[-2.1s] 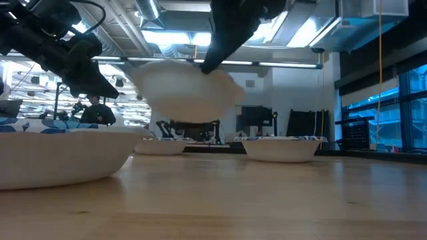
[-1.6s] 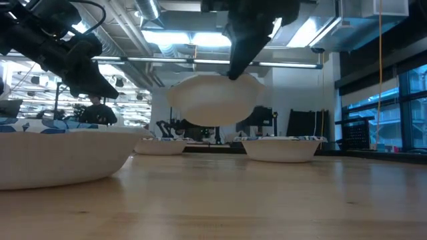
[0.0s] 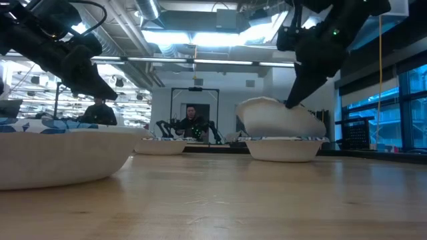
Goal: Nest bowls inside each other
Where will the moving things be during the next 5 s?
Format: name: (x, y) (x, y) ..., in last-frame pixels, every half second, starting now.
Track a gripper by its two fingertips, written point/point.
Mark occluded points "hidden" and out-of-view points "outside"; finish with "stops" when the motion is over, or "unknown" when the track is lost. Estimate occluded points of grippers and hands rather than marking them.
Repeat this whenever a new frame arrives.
blue-patterned paper bowl: (280, 119) (290, 116) (290, 129) (290, 136) (291, 143) stops
robot's left gripper: (116, 99)/(116, 98) (116, 99)/(116, 99) (116, 99)/(116, 99) (116, 99)/(116, 99) (116, 99)/(116, 98) (107, 84)/(105, 80) (115, 89)/(112, 80) (105, 87)/(100, 75) (99, 80)/(89, 69) (98, 83)/(85, 69) (89, 131)/(78, 124)
robot's right gripper: (287, 108)/(287, 108) (294, 101)/(294, 101) (295, 118)/(295, 117) (288, 116)/(289, 116) (242, 75)/(244, 82) (242, 76)/(243, 83) (245, 79)/(246, 85) (247, 83)/(248, 89) stops

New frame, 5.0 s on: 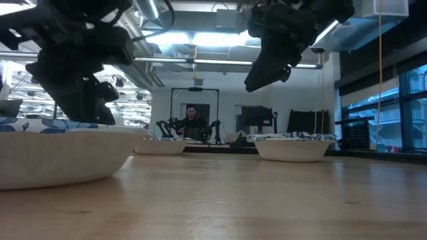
blue-patterned paper bowl: (52, 153) (54, 134) (53, 151) (53, 151) (53, 151) (59, 149) (88, 144) (149, 127) (222, 103) (281, 89) (290, 108)
robot's left gripper: (89, 131)/(78, 124) (93, 136)/(83, 130) (118, 119)/(110, 114) (106, 124)/(96, 119) (95, 148)/(84, 146) (94, 150)/(87, 148) (113, 141)/(113, 141) (174, 96)/(174, 96) (231, 68)/(231, 68) (263, 89)/(263, 89) (269, 105)/(269, 105)
robot's right gripper: (246, 85)/(247, 90) (247, 85)/(247, 90) (247, 85)/(247, 90) (247, 85)/(247, 90) (247, 85)/(247, 90) (249, 88)/(249, 92) (262, 67)/(264, 70) (306, 59)/(307, 63) (325, 63)/(324, 70) (339, 56)/(335, 63) (344, 55)/(340, 62)

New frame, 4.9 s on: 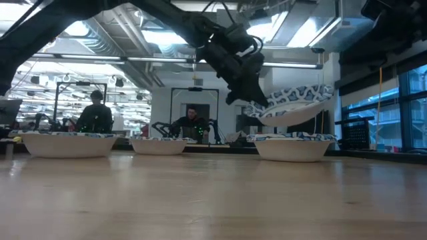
blue-patterned paper bowl: (292, 145) (292, 145) (297, 146) stops
blue-patterned paper bowl: (289, 107) (294, 112) (298, 125) (299, 134) (301, 142) stops
robot's left gripper: (268, 105)/(268, 105) (271, 110)/(271, 110) (273, 126)/(275, 125) (277, 122)/(280, 120) (277, 56)/(279, 53) (256, 23)/(257, 18) (216, 20)/(216, 14) (168, 54)/(168, 49) (156, 74)/(156, 69) (139, 103)/(140, 102) (141, 114)/(142, 114)
robot's right gripper: (344, 55)/(340, 62) (346, 58)/(341, 64) (347, 59)/(342, 66) (349, 62)/(344, 69) (347, 63)/(343, 69) (342, 61)/(339, 66) (339, 61)/(338, 65) (336, 60)/(336, 64) stops

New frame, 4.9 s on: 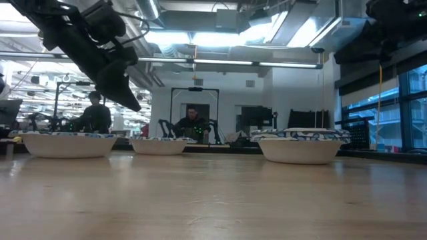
blue-patterned paper bowl: (159, 145) (159, 145) (159, 145) (159, 145) (159, 145) (165, 145) (171, 145) (171, 145) (171, 144) (177, 145) (177, 146)
blue-patterned paper bowl: (68, 144) (68, 144) (68, 144) (68, 144) (68, 144) (60, 144) (52, 144) stops
robot's left gripper: (139, 111)/(140, 111) (145, 125)/(145, 126) (148, 134)/(147, 136) (145, 134)/(144, 136) (142, 134)/(141, 136) (139, 143)/(138, 147) (147, 137)/(147, 140) (153, 133)/(154, 137) (145, 140)/(145, 144) (142, 139)/(143, 144) (157, 130)/(157, 134)

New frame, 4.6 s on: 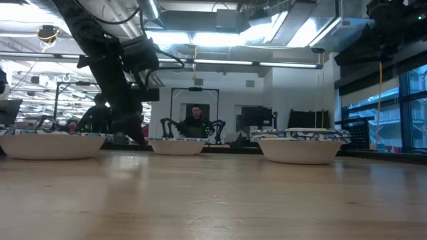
robot's left gripper: (143, 141)/(143, 145) (161, 127)/(162, 130) (164, 129)/(164, 131) (164, 131)/(164, 131) (168, 128)/(168, 129) (170, 128)/(169, 129) (167, 128)/(167, 130) (165, 127)/(164, 130) (164, 128)/(163, 132) (162, 134)/(161, 139) (162, 136)/(160, 141)

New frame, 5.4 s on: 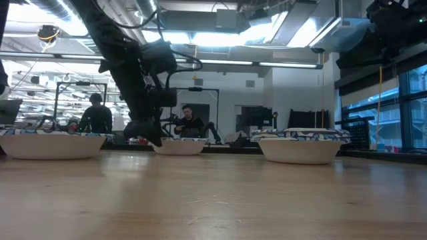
blue-patterned paper bowl: (178, 146) (186, 135) (195, 125) (221, 96) (265, 89) (289, 114) (294, 128) (296, 134) (297, 137) stops
robot's left gripper: (162, 141)/(160, 147) (163, 142)/(163, 143) (182, 126)/(182, 126) (208, 89)/(208, 89) (248, 78)/(248, 78) (272, 109)/(272, 109) (274, 126)/(274, 127) (280, 121)/(280, 124) (283, 110)/(283, 112) (265, 101)/(264, 100) (243, 106)/(242, 105)
robot's right gripper: (336, 65)/(338, 67) (336, 65)/(338, 67) (337, 66)/(339, 69) (342, 75)/(344, 77) stops

